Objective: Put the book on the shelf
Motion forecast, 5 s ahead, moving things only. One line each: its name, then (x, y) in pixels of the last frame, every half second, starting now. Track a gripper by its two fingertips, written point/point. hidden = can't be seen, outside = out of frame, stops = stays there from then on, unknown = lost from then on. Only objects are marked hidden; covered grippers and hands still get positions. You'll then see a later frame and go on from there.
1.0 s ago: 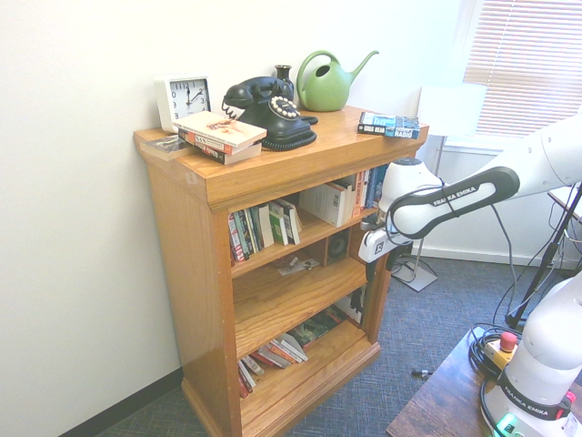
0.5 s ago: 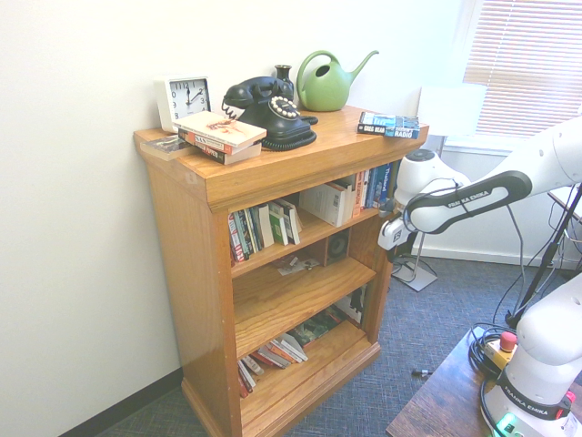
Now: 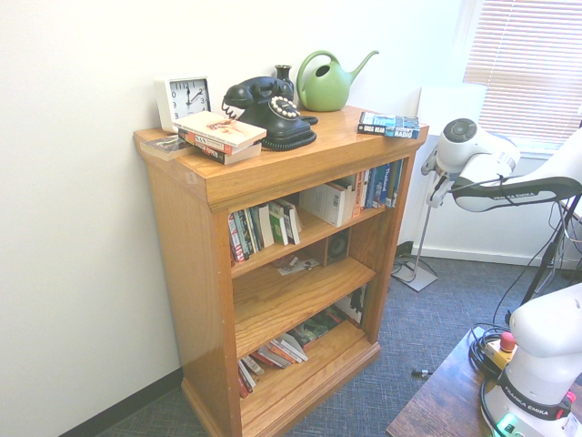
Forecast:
blue paperback book: (388, 126) (388, 126) (389, 125) (389, 125) (389, 125) (389, 125) (396, 121) (403, 117) (405, 165) (390, 210) (366, 217)
robot gripper: (431, 204)/(445, 184) (406, 149)/(412, 122) (403, 146)/(407, 119) (401, 142)/(405, 120) (399, 137)/(402, 121) (397, 133)/(399, 122) (403, 128)/(407, 119) (410, 124)/(414, 115) (412, 174)/(418, 166) (397, 219)/(404, 211) (372, 224)/(380, 217)

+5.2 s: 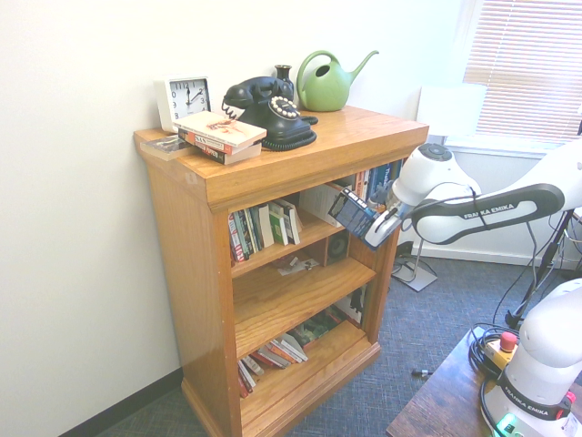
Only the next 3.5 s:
blue paperback book: (356, 216) (332, 211) (319, 209) (314, 210) (311, 211) (309, 211) (306, 211) (303, 211)
robot gripper: (362, 223)/(370, 217) (337, 219)/(346, 214) (323, 218)/(332, 212) (316, 218)/(326, 212) (314, 221)/(323, 216) (311, 222)/(323, 216) (307, 223)/(322, 215) (303, 223)/(322, 214)

